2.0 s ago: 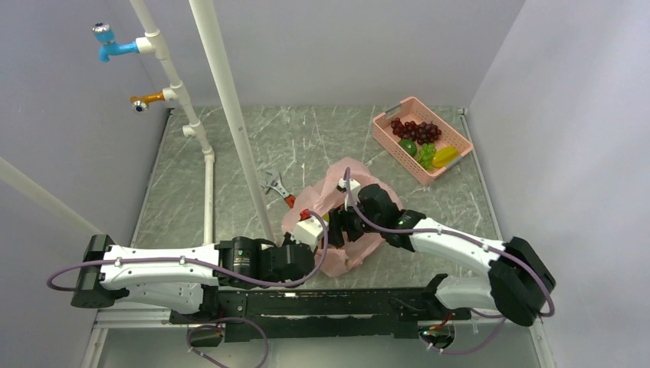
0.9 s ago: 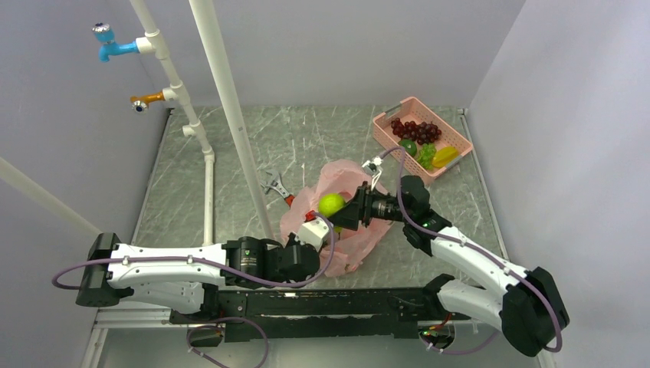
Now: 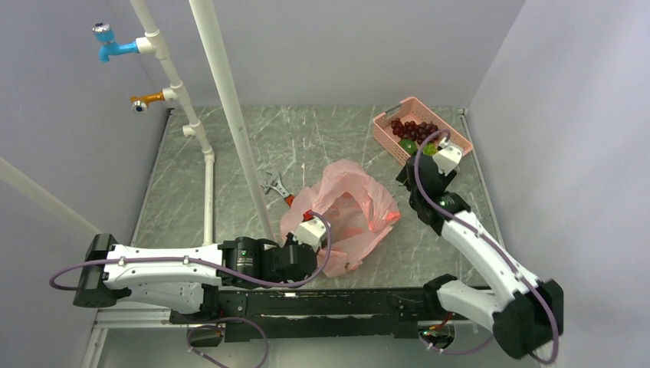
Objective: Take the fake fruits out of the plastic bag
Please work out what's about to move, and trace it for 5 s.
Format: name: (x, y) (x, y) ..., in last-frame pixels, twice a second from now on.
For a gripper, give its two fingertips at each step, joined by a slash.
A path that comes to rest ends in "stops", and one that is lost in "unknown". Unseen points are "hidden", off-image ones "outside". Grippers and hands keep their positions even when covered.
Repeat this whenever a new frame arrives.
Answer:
robot's right gripper: (409, 169)/(430, 181) (404, 133)/(421, 144) (387, 120)/(403, 129) (382, 126)/(399, 136) (390, 133)/(411, 143) (391, 192)/(411, 200) (371, 196)/(386, 192) (336, 233)/(345, 228) (330, 236)/(345, 232) (307, 227)/(326, 219) (299, 243)/(317, 234)

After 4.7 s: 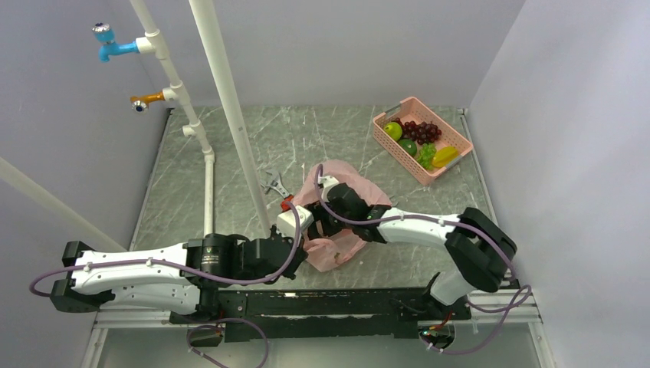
dark green avocado: hidden hidden hidden hidden (346, 208) (368, 193) hidden (436, 133) (437, 136) (440, 139) hidden
robot's right gripper: (302, 233)/(321, 224) (298, 242)/(314, 234) (303, 230)/(319, 221) (317, 231)/(334, 223) (335, 213)/(353, 204) (371, 184)/(394, 185) (410, 148)/(431, 158) (428, 122)/(446, 133) (429, 141)/(445, 150) (423, 139)/(443, 149) (414, 137)/(440, 147)

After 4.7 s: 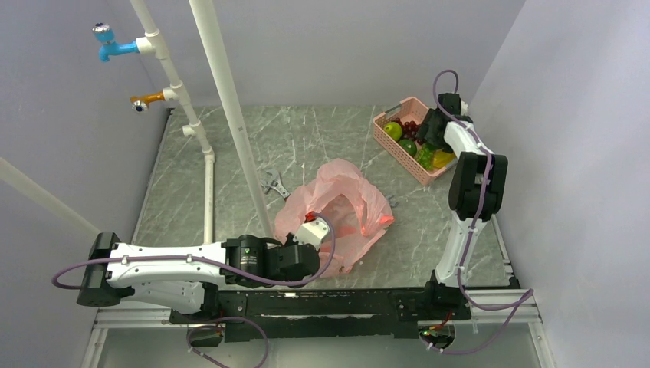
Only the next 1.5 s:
robot's left gripper: (306, 264)/(306, 264) (305, 263)/(308, 265) (297, 255)/(318, 271) (260, 226)/(287, 244)
robot's right gripper: (422, 140)/(442, 150) (404, 138)/(432, 148) (382, 172)/(411, 176) (394, 181)/(423, 183)

